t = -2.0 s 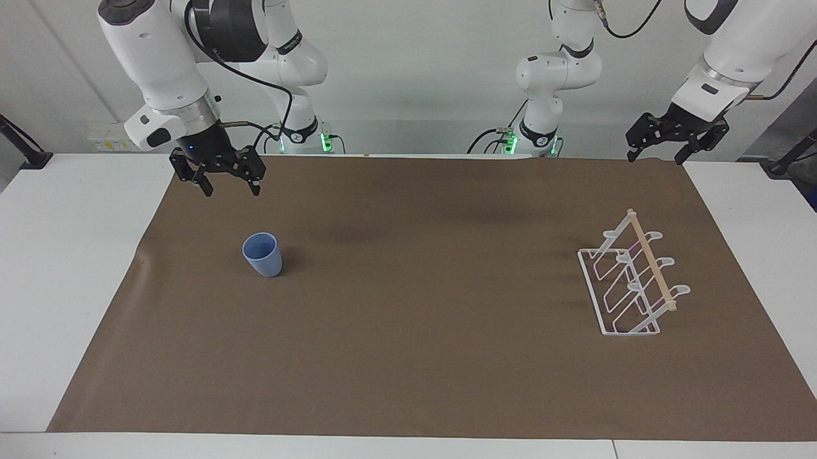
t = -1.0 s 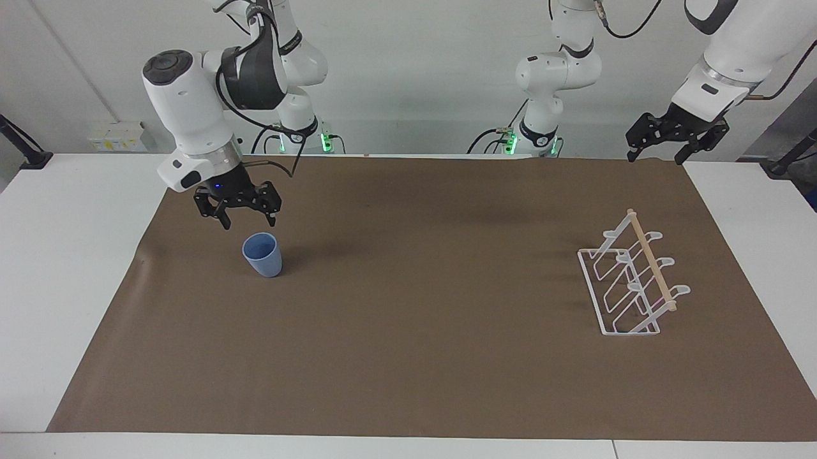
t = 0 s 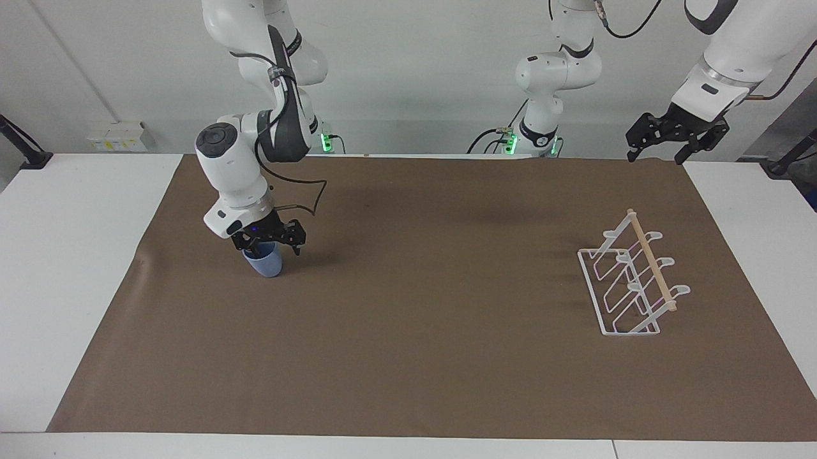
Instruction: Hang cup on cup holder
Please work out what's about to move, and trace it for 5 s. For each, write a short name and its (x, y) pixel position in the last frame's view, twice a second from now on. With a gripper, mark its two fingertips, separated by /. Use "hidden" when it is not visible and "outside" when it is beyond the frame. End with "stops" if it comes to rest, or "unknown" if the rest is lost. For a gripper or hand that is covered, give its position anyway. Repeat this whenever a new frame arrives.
blue plastic cup: (263, 255) (263, 255) (265, 257) (268, 260) (272, 259) (261, 223) (259, 211) (290, 202) (358, 186) (425, 167) (452, 165)
left gripper: (257, 256)/(297, 254) (266, 255)/(305, 253) (274, 256)/(296, 255) (280, 256)/(286, 256) (282, 253)/(288, 253) (273, 209)/(280, 211) (270, 197)/(278, 198) (302, 186)/(309, 188) (369, 167)/(376, 170) (434, 145)/(440, 147) (461, 142)/(468, 144)
right gripper: (631, 161)/(678, 163) (631, 161)/(678, 163) (631, 161)/(678, 163) (631, 161)/(678, 163) (631, 161)/(678, 163) (631, 161)/(678, 163) (632, 161)/(680, 163) (632, 161)/(680, 164) (616, 154)/(663, 173) (582, 142)/(613, 176) (548, 139)/(567, 172)

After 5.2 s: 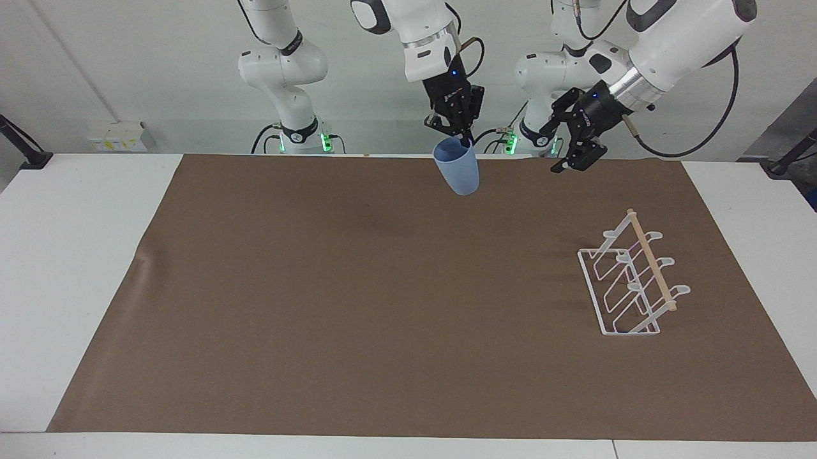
blue plastic cup: (457, 166) (447, 162) (475, 154) (482, 149) stops
left gripper: (466, 144)/(472, 145) (457, 139)/(462, 140) (482, 130)/(488, 130) (490, 125)/(496, 125) stops
right gripper: (537, 139)/(553, 171) (507, 136)/(519, 171) (491, 136)/(500, 174) (490, 135)/(498, 177) (496, 141)/(501, 185) (499, 147)/(504, 193) (498, 148)/(503, 194) (494, 146)/(499, 192) (488, 143)/(492, 188) (485, 144)/(487, 182) (483, 146)/(484, 177)

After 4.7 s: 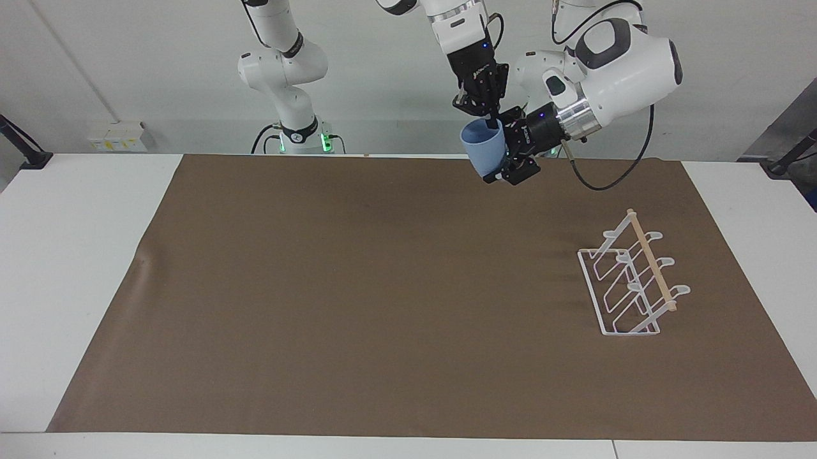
blue plastic cup: (485, 148) (485, 145) (487, 144) (489, 144) (502, 153) (539, 176) (573, 190) (612, 194) (636, 206) (656, 219) (660, 234)
left gripper: (493, 126)/(499, 126) (493, 125)/(499, 125) (493, 127)/(502, 123) (490, 132)/(506, 120) (483, 139)/(506, 122) (463, 146)/(490, 127) (386, 159)/(417, 142) (307, 179)/(344, 166) (277, 183)/(315, 174) (256, 187)/(294, 180) (249, 189)/(286, 182)
right gripper: (484, 144)/(485, 180) (483, 147)/(483, 176) (485, 147)/(485, 175) (486, 147)/(486, 175) (500, 156)/(502, 184) (541, 176)/(549, 204) (586, 189)/(590, 214) (631, 194)/(634, 215) (653, 205)/(659, 226) (673, 216)/(681, 236) (681, 228)/(690, 246)

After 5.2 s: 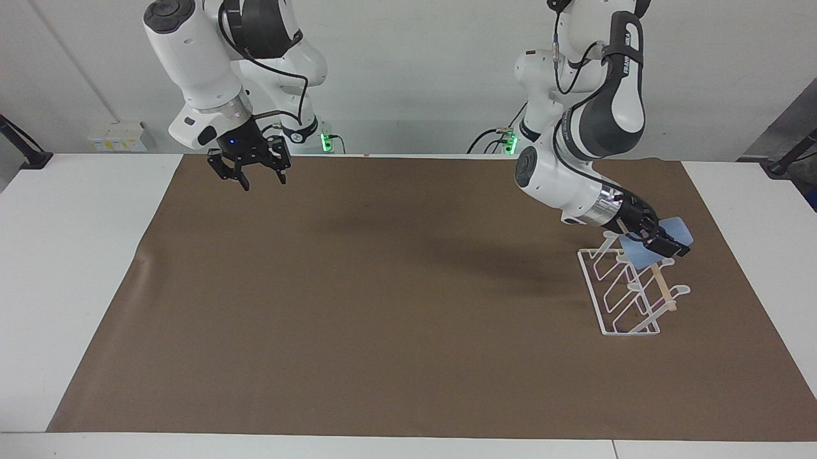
blue plastic cup: (656, 244) (657, 258) (656, 267) (652, 270) (637, 284) (622, 299) (614, 300) stops
left gripper: (246, 190)/(283, 182) (235, 188)/(272, 183) (220, 172)/(258, 167) (227, 169)/(268, 164) (216, 164)/(264, 162) stops
right gripper: (679, 236)/(687, 252) (680, 252)/(689, 268) (679, 259)/(688, 274) (676, 261)/(684, 278) (670, 258)/(680, 278) (663, 246)/(680, 269) (653, 227)/(671, 248) (629, 204)/(659, 224) (617, 200)/(665, 215) (620, 192)/(667, 204) (623, 189)/(671, 198)

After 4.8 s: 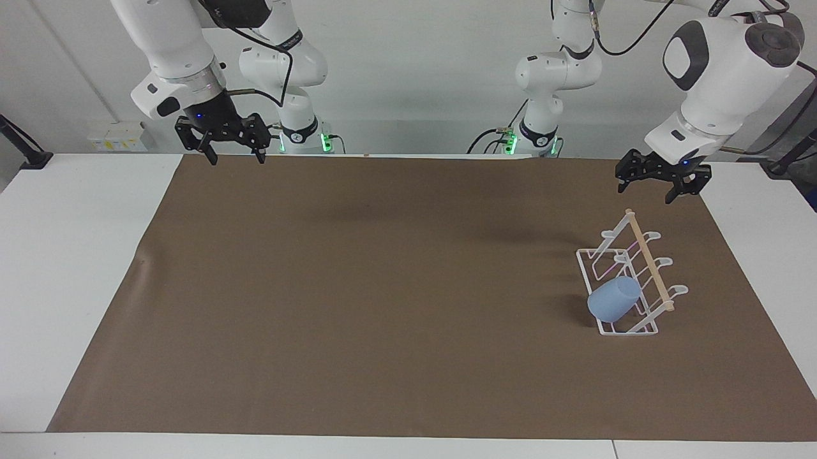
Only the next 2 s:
right gripper: (620, 191)/(668, 203) (628, 186)/(675, 192) (635, 184)/(682, 188) (629, 182)/(677, 187) (626, 182)/(673, 186)

